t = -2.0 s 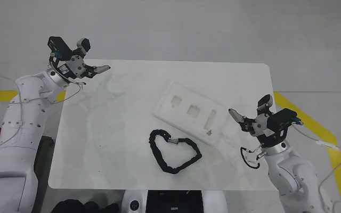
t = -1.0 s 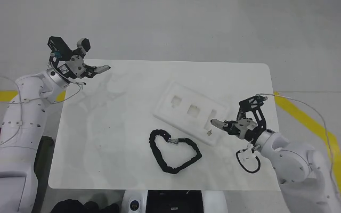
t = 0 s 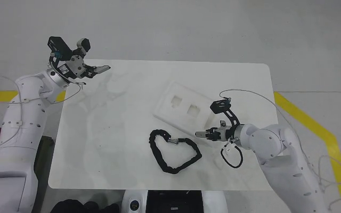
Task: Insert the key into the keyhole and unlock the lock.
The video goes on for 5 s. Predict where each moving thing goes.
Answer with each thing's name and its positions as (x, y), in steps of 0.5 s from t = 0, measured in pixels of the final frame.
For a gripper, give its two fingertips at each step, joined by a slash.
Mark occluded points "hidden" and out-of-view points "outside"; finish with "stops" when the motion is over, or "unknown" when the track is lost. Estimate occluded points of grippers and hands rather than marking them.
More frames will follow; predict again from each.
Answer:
white foam block with slots: (192, 114) (192, 114) (192, 114) (193, 111) (194, 107) (199, 105) (191, 104) (198, 109) (193, 109) (192, 107) (193, 104)
robot's right gripper: (194, 135)/(218, 126) (200, 131)/(212, 128) (202, 134)/(211, 131) (208, 130)/(209, 130) (215, 125)/(216, 125) (223, 119)/(224, 119) (210, 119)/(210, 119) (223, 123)/(223, 123) (218, 121)/(218, 120) (222, 113)/(223, 113) (212, 118)/(213, 118)

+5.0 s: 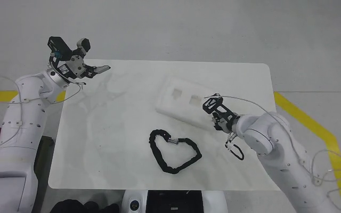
small metal key: (213, 121) (213, 120) (217, 113) hidden hidden hidden hidden hidden hidden hidden hidden
white foam block with slots: (193, 104) (193, 101) (202, 89) (203, 97) (201, 107) (201, 107) (203, 109) (205, 111) stops
robot's left gripper: (88, 40)/(110, 69) (88, 40)/(110, 69) (88, 40)/(110, 69) (88, 40)/(110, 69) (99, 42)/(119, 77) (141, 59)/(145, 98) (140, 62)/(144, 100) (170, 79)/(162, 116) (182, 85)/(173, 118) (184, 77)/(178, 108) (183, 76)/(177, 106)
robot's right gripper: (212, 118)/(213, 118) (213, 118)/(213, 118) (217, 109)/(218, 109) (208, 123)/(208, 123) (213, 128)/(214, 128) (216, 127)/(216, 127) (216, 128)/(216, 127) (222, 131)/(222, 131) (223, 131)/(223, 130) (223, 132)/(224, 132) (224, 129)/(224, 129)

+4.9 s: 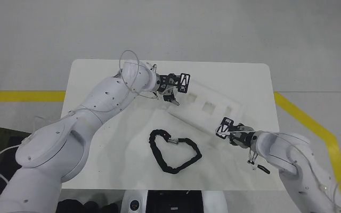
robot's left gripper: (183, 76)/(177, 106) (183, 77)/(176, 107) (187, 68)/(182, 100) (188, 84)/(176, 117) (180, 107)/(164, 140) (179, 107)/(164, 141) (176, 123)/(161, 155) (179, 126)/(164, 156) (178, 127)/(166, 154) (178, 132)/(172, 147) (177, 130)/(170, 146)
robot's right gripper: (224, 131)/(224, 130) (230, 129)/(230, 128) (234, 130)/(234, 129) stops

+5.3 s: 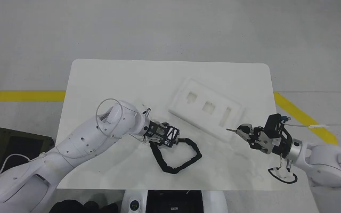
small metal key: (232, 130) (232, 130) (232, 130) (225, 133) (207, 141) (194, 139) (191, 134) (188, 136) (185, 137) (184, 135) (183, 131)
black chain lock: (174, 151) (174, 151) (174, 151) (174, 149) (174, 147) (175, 144) stops
robot's left gripper: (178, 130)/(169, 149) (177, 134)/(171, 148) (176, 133)/(171, 144) (177, 135)/(177, 137) (177, 130)/(177, 132) (179, 127)/(179, 129) stops
robot's right gripper: (235, 130)/(235, 130) (235, 130)/(235, 130) (235, 130)/(235, 130) (235, 130)/(235, 130) (212, 141)/(212, 141) (195, 140)/(195, 139) (194, 134)/(194, 133) (192, 136)/(192, 135) (185, 135)/(185, 135) (185, 135)/(186, 135) (184, 130)/(184, 129)

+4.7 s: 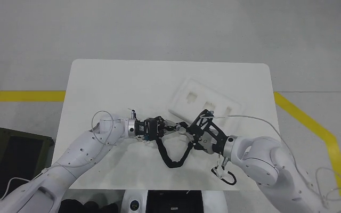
small metal key: (183, 134) (183, 130) (183, 128) (183, 128) (182, 128) (182, 128) (181, 127) (181, 126) (180, 126) (182, 127) (185, 129)
robot's right gripper: (184, 133)/(185, 133) (184, 128)/(184, 128) (186, 127)/(186, 127) (184, 127)/(185, 127) (183, 129)/(183, 128) (183, 128)/(184, 128) (183, 127)/(183, 127) (181, 126)/(181, 125) (179, 124)/(180, 124) (173, 130)/(183, 119) (183, 126)/(188, 120)

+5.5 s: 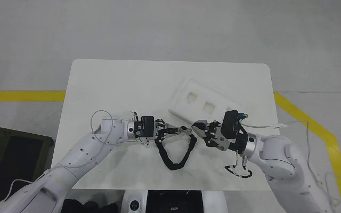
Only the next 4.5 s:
robot's right gripper: (190, 127)/(190, 127) (192, 126)/(192, 125) (195, 119)/(195, 119) (193, 120)/(193, 120) (192, 122)/(192, 122) (190, 122)/(190, 122) (190, 124)/(190, 123) (190, 121)/(191, 121) (187, 124)/(187, 124) (187, 124)/(187, 124)

